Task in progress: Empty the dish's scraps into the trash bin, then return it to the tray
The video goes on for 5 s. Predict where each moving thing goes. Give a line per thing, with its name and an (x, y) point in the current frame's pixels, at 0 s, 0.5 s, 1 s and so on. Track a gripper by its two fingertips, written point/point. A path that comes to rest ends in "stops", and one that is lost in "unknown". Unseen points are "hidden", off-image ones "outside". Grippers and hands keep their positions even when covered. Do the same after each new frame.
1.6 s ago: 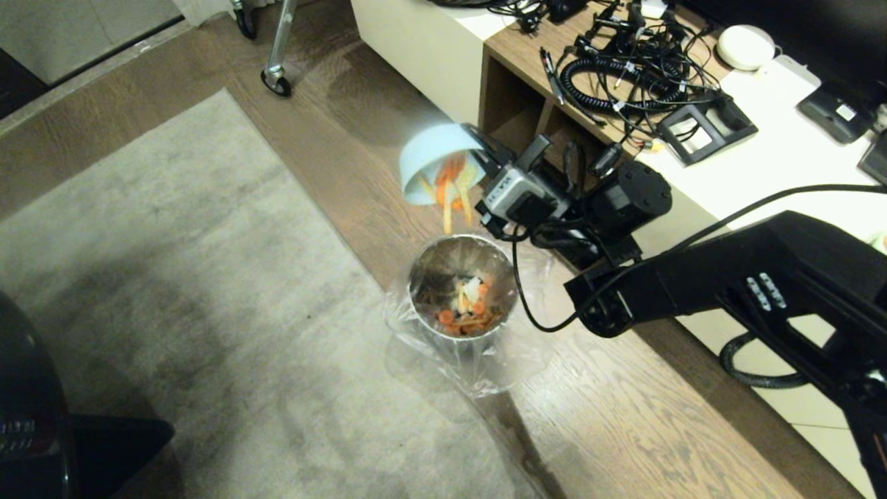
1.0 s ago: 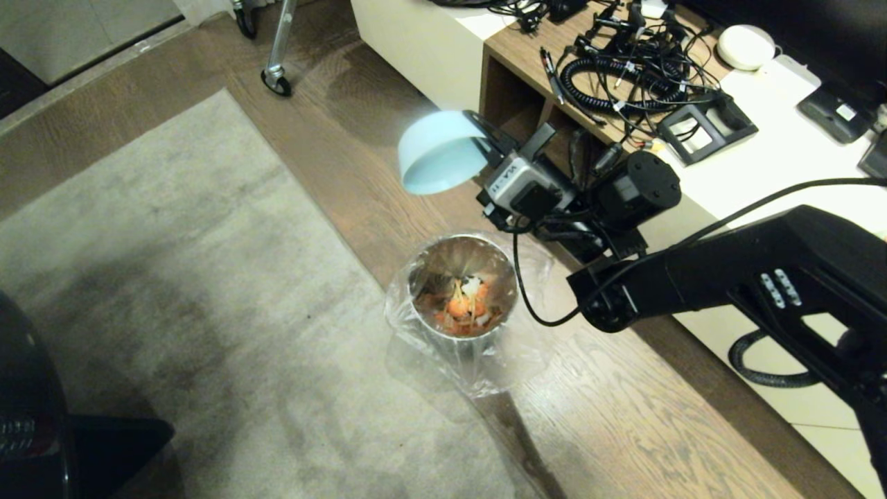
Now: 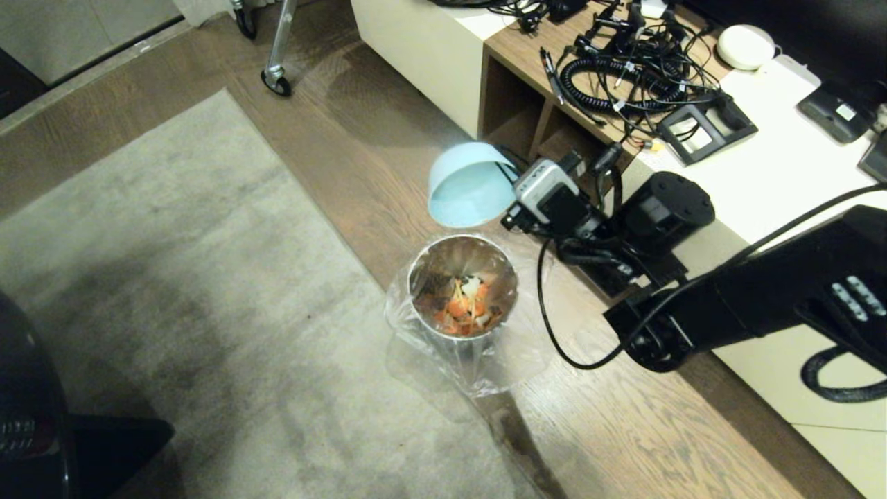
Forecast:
light blue bowl: (473, 184) (521, 234) (580, 291) (656, 360) (734, 442) (795, 488) (834, 498) (855, 498) (862, 498) stops
robot's right gripper: (493, 151)/(496, 149) (536, 219)/(539, 217) (592, 253)/(595, 252) (672, 328)/(675, 328) (762, 434)/(766, 434) (829, 474)/(833, 474) outside outside outside stops

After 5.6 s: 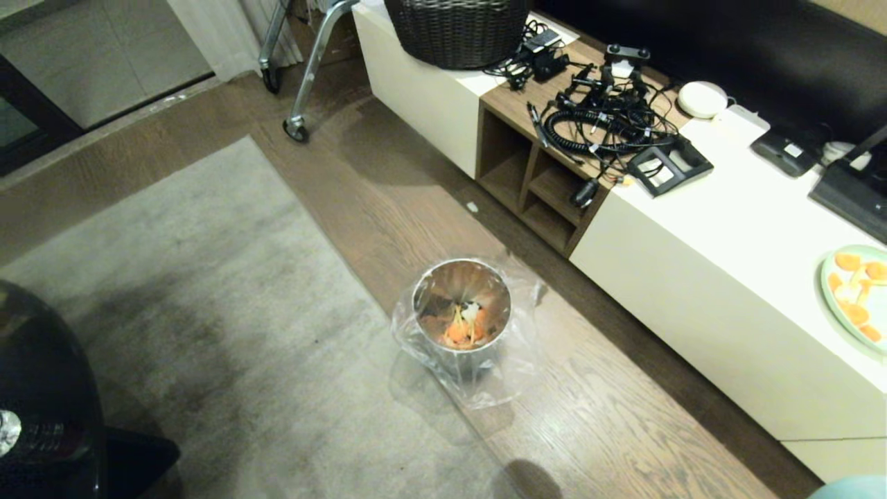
orange and yellow food scraps: (466, 327) (466, 345) (467, 362) (468, 379) (468, 394) (468, 395) (466, 388) hidden hidden hidden hidden

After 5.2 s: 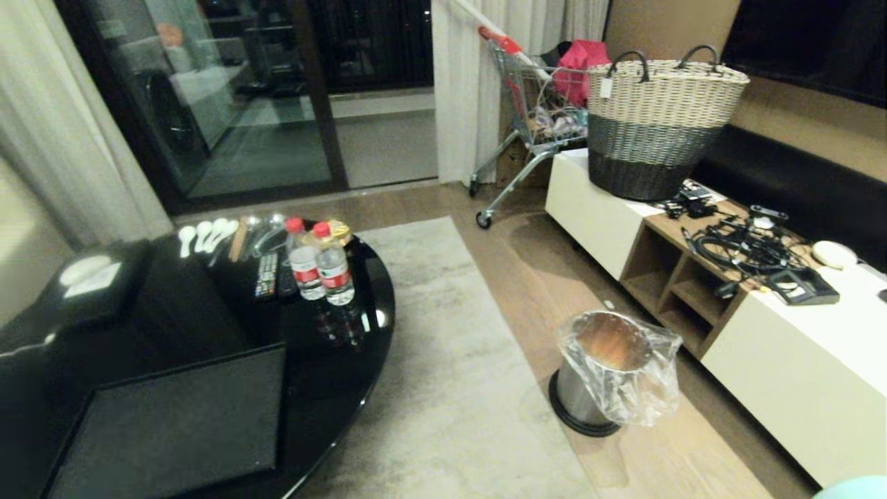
light blue bowl: (865, 498) (865, 498) (865, 498) (865, 498) (865, 498) (865, 498) (866, 498) (872, 495) (884, 482) (819, 394) (659, 385)
robot's right gripper: outside outside outside outside outside outside outside outside outside (832, 317)/(835, 314) (651, 336)/(653, 333)

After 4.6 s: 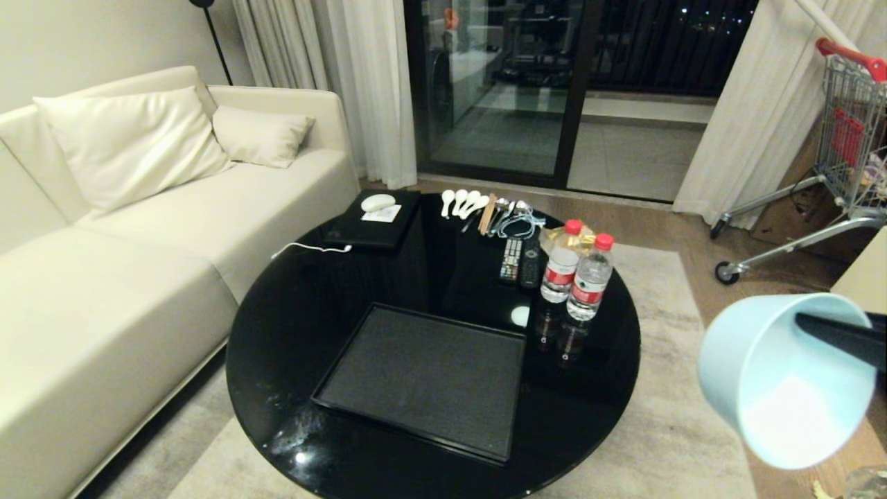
light blue bowl: (789, 380) (626, 386) (562, 380) (506, 374) (462, 369) (457, 372) (461, 374) stops
robot's right gripper: (790, 314)/(792, 311) (623, 336)/(625, 333) (537, 351)/(539, 350) (512, 364)/(514, 363) (489, 362)/(491, 362) (485, 367)/(487, 367) (490, 373)/(492, 373) (493, 374)/(495, 374) (484, 375)/(505, 375) (475, 365)/(515, 365) (470, 332)/(519, 333)

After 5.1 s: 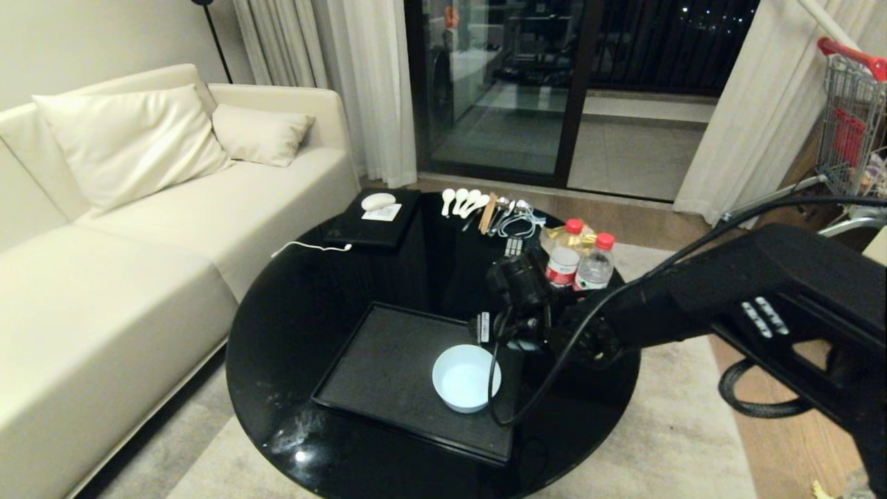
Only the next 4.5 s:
robot's right gripper: (470, 326)/(520, 327) (481, 285)/(539, 284) (541, 288)/(572, 286) (635, 268)/(636, 268) (785, 312)/(788, 312) outside outside outside stops

